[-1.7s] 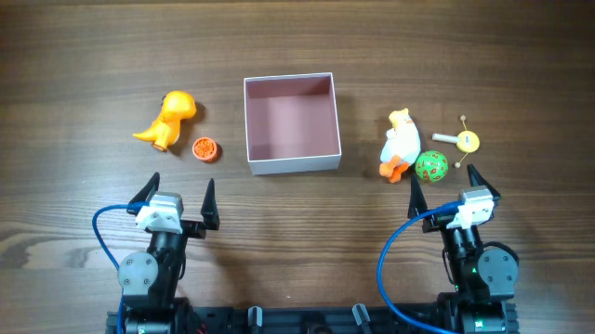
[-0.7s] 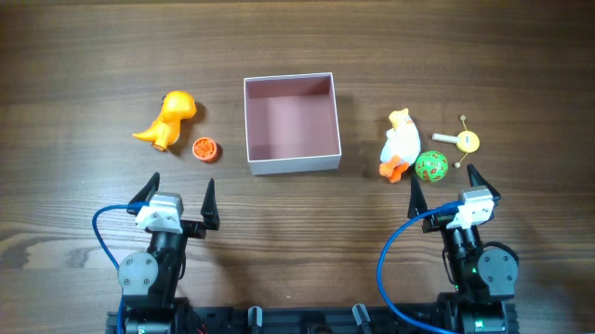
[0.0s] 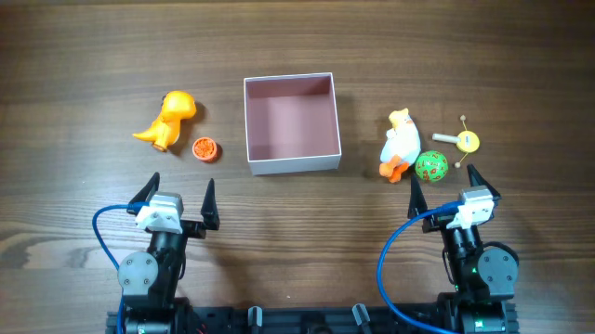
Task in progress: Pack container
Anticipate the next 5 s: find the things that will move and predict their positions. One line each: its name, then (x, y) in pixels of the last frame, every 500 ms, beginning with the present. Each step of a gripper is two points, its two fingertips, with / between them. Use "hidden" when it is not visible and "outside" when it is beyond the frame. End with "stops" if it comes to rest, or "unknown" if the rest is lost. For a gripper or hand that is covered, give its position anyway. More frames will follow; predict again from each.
white plush duck: (401, 145) (401, 145) (401, 145) (401, 145) (401, 145) (401, 145) (400, 145) (382, 123) (333, 97) (299, 113) (310, 114)
robot's right gripper: (415, 175)/(467, 166) (419, 171)/(465, 165) (420, 132)/(465, 127) (398, 93)/(443, 93) (394, 117)/(439, 123) (383, 133)/(427, 138) (388, 147)/(420, 150) (406, 124)/(410, 125) (300, 102)/(304, 100) (307, 117)/(311, 116) (306, 121)/(310, 121)

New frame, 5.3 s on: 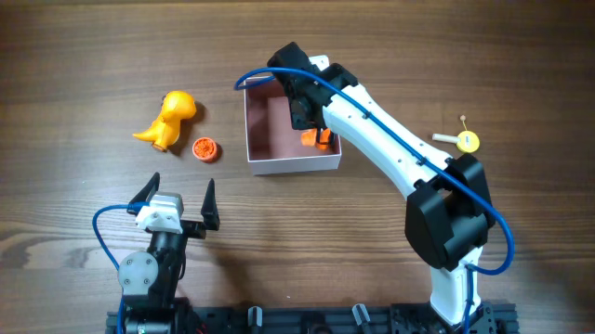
green patterned ball: hidden hidden hidden (429, 164) (429, 164) (429, 164) (429, 165) (428, 166) (425, 165) (390, 153) (308, 124)
robot's right gripper: (317, 113)/(321, 112) (312, 114)/(328, 111) (303, 116)/(338, 110) (345, 113)/(390, 112) (427, 116)/(475, 128) (412, 140)/(449, 146) (409, 154)/(445, 159) (412, 159)/(444, 165) (424, 162)/(429, 163) (412, 139)/(420, 139) (300, 120)/(308, 115)

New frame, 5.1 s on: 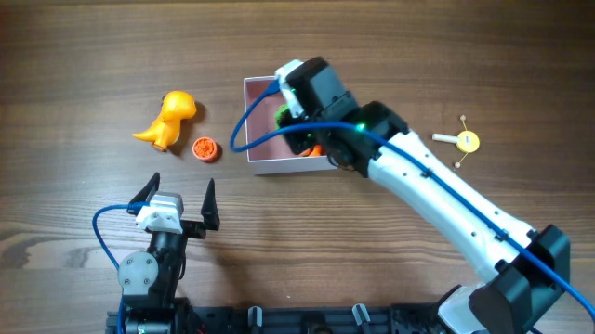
green patterned ball: (291, 118) hidden hidden hidden hidden (281, 136) stops
robot's right gripper: (284, 119)/(292, 114) (268, 134)/(275, 129) (259, 144)/(288, 126) (254, 142)/(292, 120) (267, 141)/(307, 120) (343, 113)/(396, 106) (486, 108)/(539, 131) (469, 140)/(514, 159) (458, 145)/(498, 165) (425, 118)/(453, 149) (409, 93)/(436, 124)

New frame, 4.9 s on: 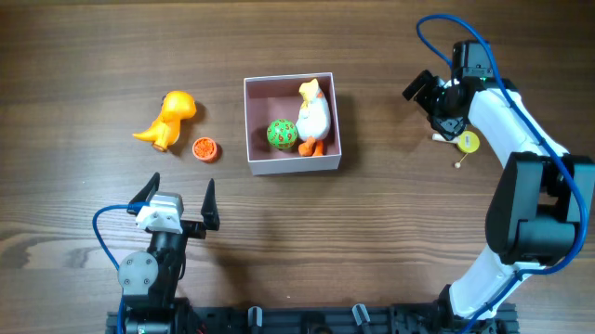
robot's right gripper: (407, 94)/(435, 123) (417, 99)/(442, 132) (420, 105)/(444, 138) (421, 87)/(444, 122) (433, 77)/(447, 116) (430, 86)/(443, 123) (424, 109)/(449, 141) (420, 123)/(452, 148) (431, 137)/(467, 161) (453, 153)/(485, 180) (456, 156)/(479, 174)

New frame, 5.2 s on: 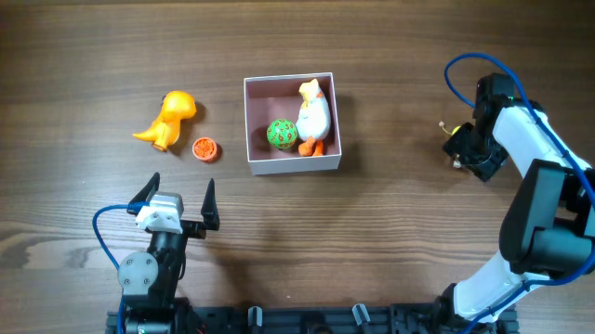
yellow rattle drum: (461, 142) (461, 142) (461, 142) (461, 142) (460, 142) (408, 125) (355, 109) (310, 95) (290, 94) (281, 102) (283, 113)
robot's right gripper: (454, 156)/(476, 173) (445, 150)/(477, 170) (445, 150)/(470, 166) (448, 152)/(463, 162) (453, 155)/(457, 157) (453, 154)/(456, 156) (399, 107)/(403, 108) (307, 118)/(311, 117) (289, 101)/(294, 99) (280, 113)/(296, 107) (288, 116)/(331, 102)

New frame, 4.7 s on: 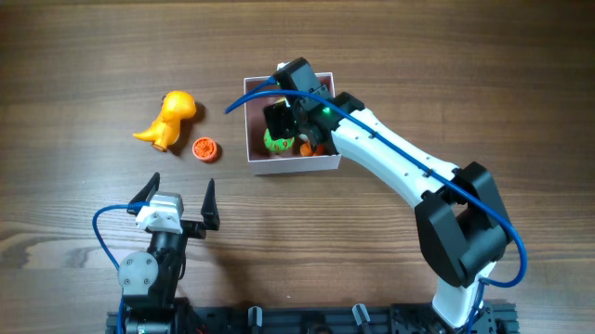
robot's left gripper: (160, 174)/(210, 180) (160, 174)/(210, 180) (160, 174)/(210, 180) (160, 174)/(210, 180) (160, 174)/(210, 180) (160, 174)/(211, 180) (178, 168)/(226, 185) (167, 120)/(216, 121) (153, 105)/(203, 109) (162, 119)/(205, 131) (148, 116)/(188, 125)
robot's right gripper: (271, 119)/(308, 106) (307, 115)/(355, 100) (340, 122)/(394, 115) (404, 101)/(457, 112) (415, 98)/(467, 112) stops

